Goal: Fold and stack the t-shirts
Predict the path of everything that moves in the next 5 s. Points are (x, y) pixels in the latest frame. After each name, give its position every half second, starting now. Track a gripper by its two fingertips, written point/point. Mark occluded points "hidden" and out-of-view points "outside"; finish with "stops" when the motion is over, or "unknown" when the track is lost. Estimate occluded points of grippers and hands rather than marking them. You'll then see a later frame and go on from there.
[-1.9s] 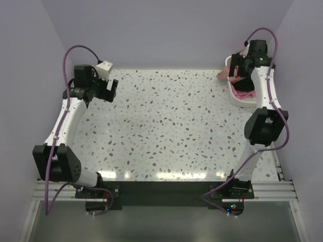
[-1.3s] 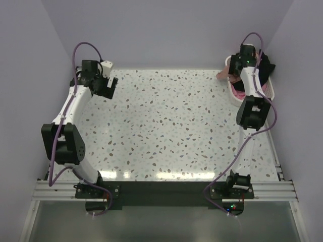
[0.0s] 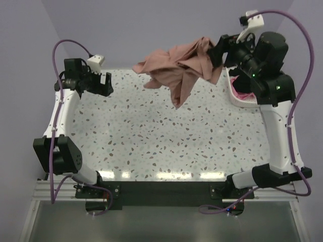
dusty pink t-shirt: (180, 68) (175, 100) (172, 118) (170, 130) (170, 129) (171, 122) (171, 99) (171, 76) (169, 73) (157, 101) (160, 111)
robot's left gripper: (97, 85)/(113, 90) (112, 107)/(123, 117) (136, 126)/(139, 135) (139, 127)/(142, 136) (143, 130)/(143, 130) (133, 101)/(133, 101) (117, 72)/(117, 72) (102, 43)/(102, 43) (63, 35)/(63, 35) (56, 33)/(56, 33) (133, 43)/(134, 44)
robot's right gripper: (208, 50)/(225, 46) (208, 113)/(223, 110) (197, 127)/(207, 123) (195, 132)/(204, 129) (198, 135)/(199, 135) (205, 114)/(205, 114) (215, 84)/(215, 84) (240, 35)/(240, 35) (287, 32)/(287, 32) (270, 44)/(270, 44) (227, 84)/(227, 84)

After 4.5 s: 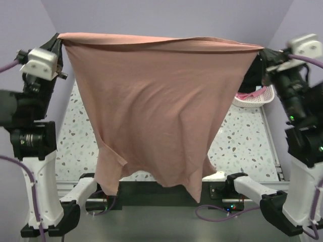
dusty pink t-shirt: (156, 103) (161, 112) (165, 112) (166, 112) (163, 111) (155, 110) (152, 109) (150, 109) stops
robot's left gripper: (60, 32)/(60, 32) (135, 41)/(138, 44) (115, 69)/(127, 76) (141, 122)/(146, 130) (132, 131)/(135, 137) (100, 114)/(105, 122) (106, 123)/(110, 133) (110, 145)/(111, 154) (100, 140)/(101, 151) (105, 131)/(108, 141) (105, 132)/(108, 142)
robot's right gripper: (263, 45)/(263, 45) (228, 87)/(228, 87) (221, 106)/(233, 97) (211, 116)/(216, 112) (215, 109)/(220, 105) (213, 113)/(216, 111) (206, 117)/(210, 114) (208, 128)/(210, 126) (208, 125)/(211, 123) (206, 131)/(210, 128) (206, 132)/(210, 129)

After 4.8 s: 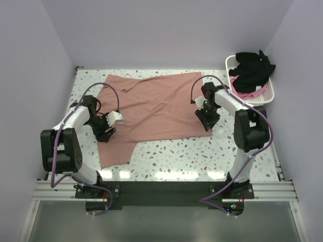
robot's right gripper: (206, 131)/(210, 128) (206, 130)/(209, 128) (207, 126)/(210, 124) (207, 128)/(210, 126) (208, 128)/(208, 128) (207, 127)/(210, 125) (208, 128)/(209, 128) (209, 119)/(209, 119) (207, 120)/(207, 120) (206, 111)/(206, 111) (207, 109)/(207, 109)

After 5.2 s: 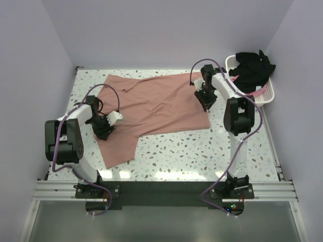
dusty pink t-shirt: (147, 109) (147, 109) (147, 109) (147, 109) (147, 109) (146, 92) (144, 75) (156, 68) (145, 85) (139, 33) (145, 75)
robot's left gripper: (104, 133)/(106, 140) (103, 135)/(106, 143) (105, 138)/(107, 145) (104, 137)/(108, 145) (103, 142)/(106, 149) (102, 134)/(102, 134) (80, 65)/(80, 65) (38, 29)/(38, 29) (64, 24)/(64, 24) (55, 8)/(55, 8) (90, 104)/(96, 111)
robot's right gripper: (205, 111)/(208, 109) (210, 119)/(214, 117) (203, 126)/(205, 124) (203, 132)/(206, 128) (206, 129)/(206, 129) (209, 119)/(209, 119) (218, 59)/(218, 59) (277, 23)/(277, 23) (226, 28)/(226, 28) (237, 13)/(237, 13) (215, 105)/(225, 92)

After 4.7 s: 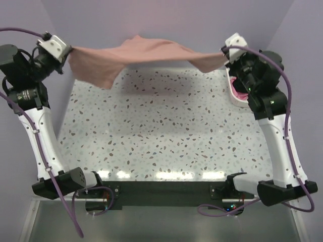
dusty pink t-shirt: (141, 57) (148, 92) (148, 92) (148, 93) (146, 106) (146, 108) (148, 120) (149, 124) stops
robot's left gripper: (71, 47)/(71, 47) (93, 119)/(99, 128) (113, 124)/(118, 131) (115, 124)/(118, 129) (105, 154)/(107, 159) (112, 127)/(115, 133) (108, 138)/(112, 143) (112, 125)/(116, 131) (109, 81)/(117, 84) (110, 77)/(120, 80) (111, 77)/(120, 79)
robot's right gripper: (233, 53)/(233, 53) (215, 116)/(223, 101) (201, 108)/(207, 103) (199, 105)/(203, 102) (210, 136)/(213, 133) (203, 126)/(205, 124) (212, 148)/(213, 146) (203, 127)/(206, 124) (208, 89)/(213, 87) (201, 89)/(206, 88) (200, 87)/(207, 84)

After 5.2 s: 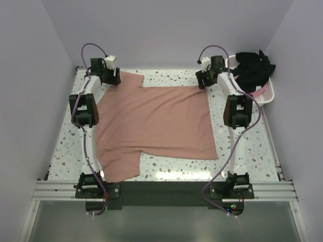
dusty pink t-shirt: (149, 124) (149, 124) (148, 123) (147, 121) (147, 125) (146, 132) stops
robot's left gripper: (112, 79)/(120, 81) (115, 80)/(119, 81) (117, 74)/(117, 74) (107, 69)/(107, 69) (104, 82)/(104, 82) (104, 105)/(104, 105) (104, 109)/(104, 109) (102, 93)/(106, 98) (117, 97)/(121, 102) (121, 96)/(125, 100) (125, 98)/(125, 98)
robot's right gripper: (199, 87)/(207, 84) (201, 86)/(201, 86) (200, 85)/(200, 84) (202, 77)/(202, 77) (205, 89)/(205, 89) (201, 105)/(201, 104) (202, 106)/(202, 106) (200, 112)/(203, 107) (198, 115)/(200, 112) stops

